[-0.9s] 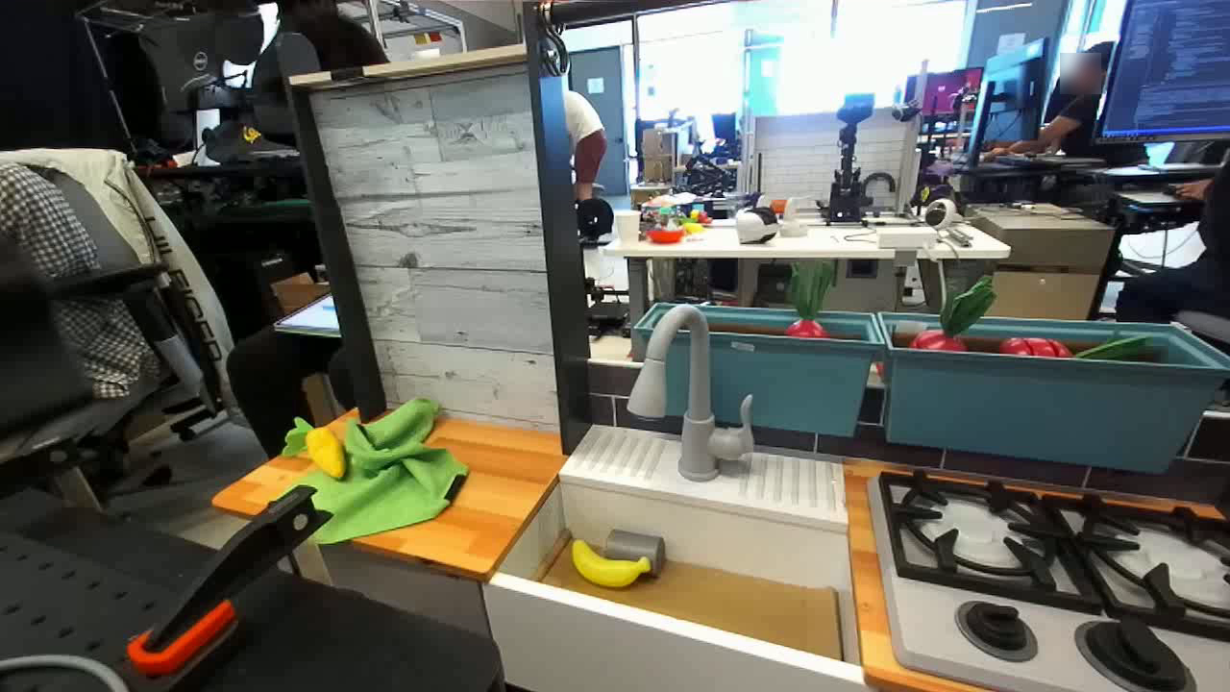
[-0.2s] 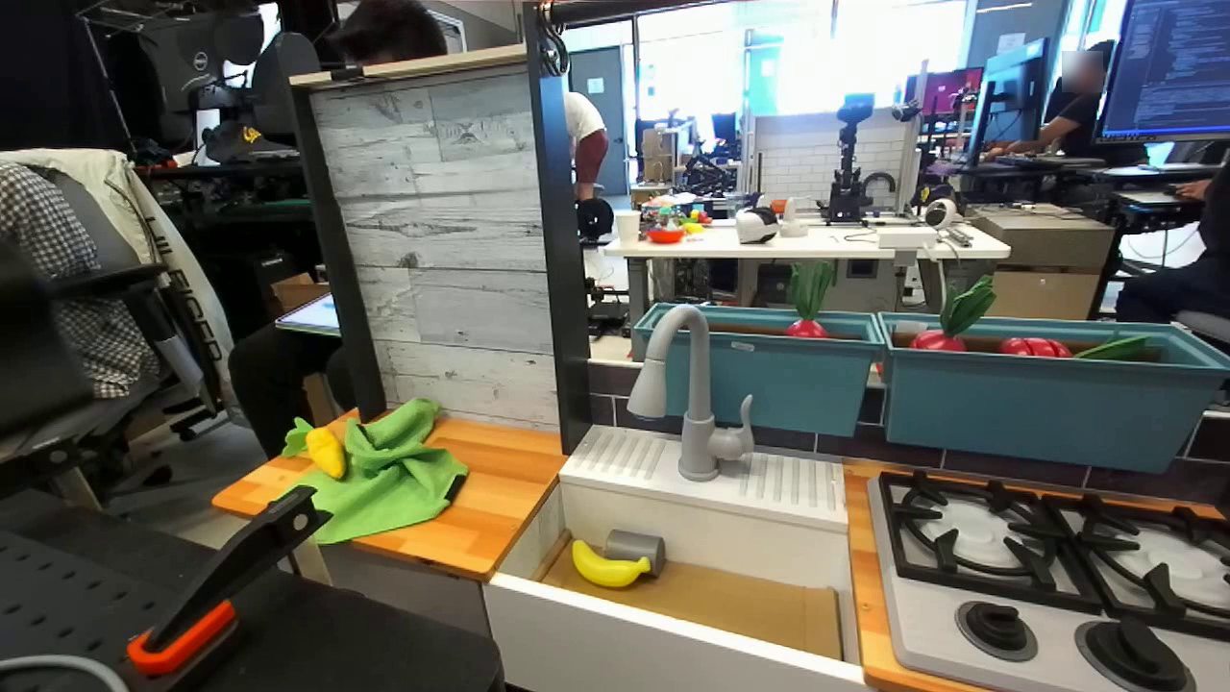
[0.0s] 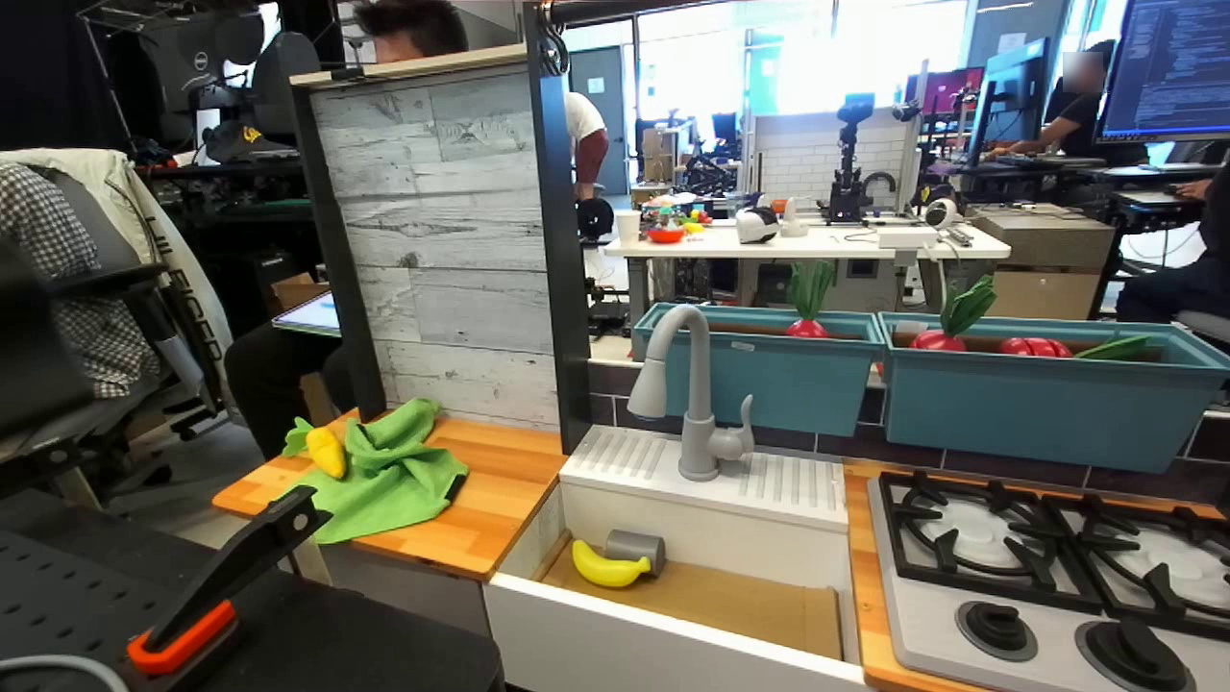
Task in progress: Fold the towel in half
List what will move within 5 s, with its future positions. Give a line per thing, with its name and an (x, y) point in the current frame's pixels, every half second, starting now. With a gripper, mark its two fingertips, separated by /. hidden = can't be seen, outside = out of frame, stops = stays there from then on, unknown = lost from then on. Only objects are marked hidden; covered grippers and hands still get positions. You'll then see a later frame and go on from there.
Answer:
gripper: outside (266, 78)/(185, 79) (321, 209)/(244, 210) (369, 315)/(295, 312) (410, 436)/(339, 426) (454, 510)/(387, 495) (487, 519)/(428, 504) (500, 506)/(446, 491) (496, 504)/(460, 494) (491, 500)/(485, 499) (495, 481)/(490, 479)

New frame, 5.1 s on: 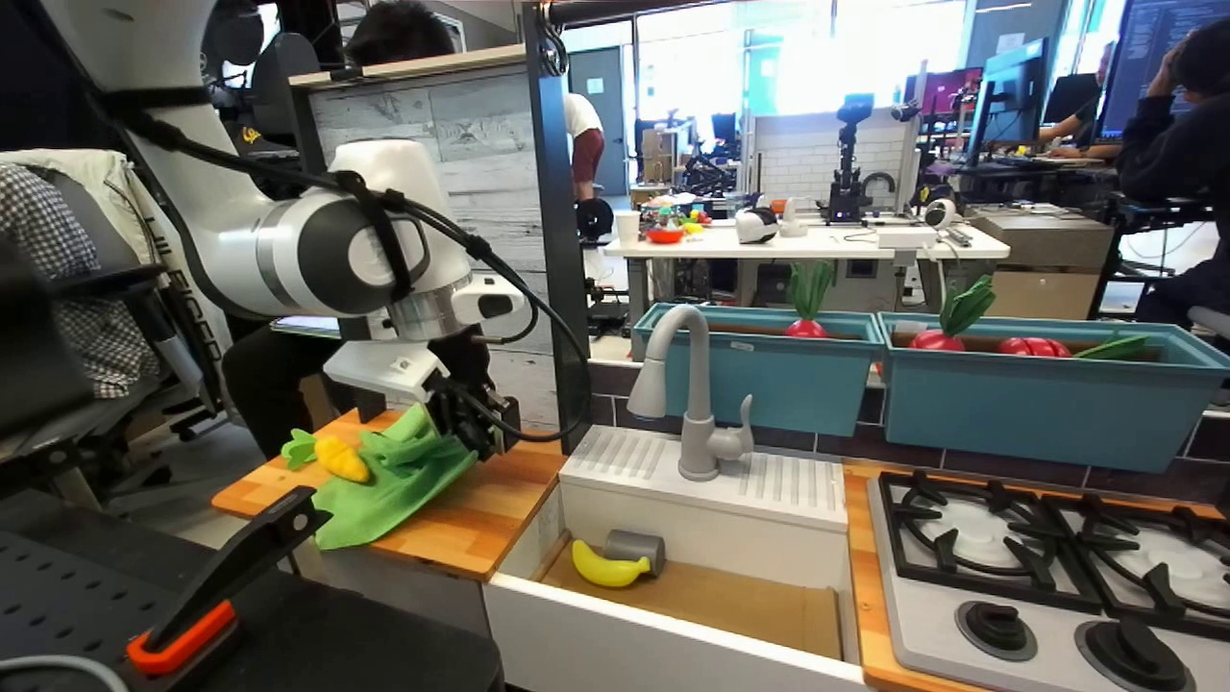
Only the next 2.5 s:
gripper: (490, 464)/(485, 463) (438, 392)/(433, 392) (400, 394)/(394, 393) (399, 432)/(393, 431) (407, 447)/(389, 445) (422, 429)/(374, 425)

